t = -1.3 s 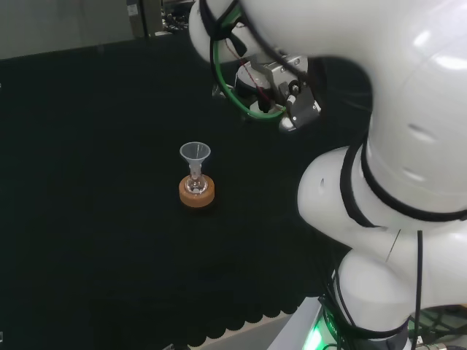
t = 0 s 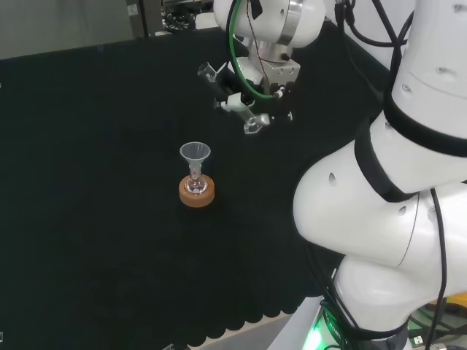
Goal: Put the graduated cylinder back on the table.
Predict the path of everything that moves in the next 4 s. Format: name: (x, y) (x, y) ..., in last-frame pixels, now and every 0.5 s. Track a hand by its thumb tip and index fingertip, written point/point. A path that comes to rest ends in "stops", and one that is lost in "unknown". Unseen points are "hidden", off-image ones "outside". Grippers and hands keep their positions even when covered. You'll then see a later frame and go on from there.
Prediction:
clear glass graduated cylinder: (231, 100) (215, 93) (210, 93) stops
five-fingered robot hand: (217, 105)/(212, 82) (204, 96)/(204, 75) (201, 96)/(201, 76) (200, 98)/(202, 77) (201, 100)/(204, 78) (200, 98)/(200, 75) (198, 95)/(196, 69) (209, 79)/(206, 48) (217, 66)/(215, 31)

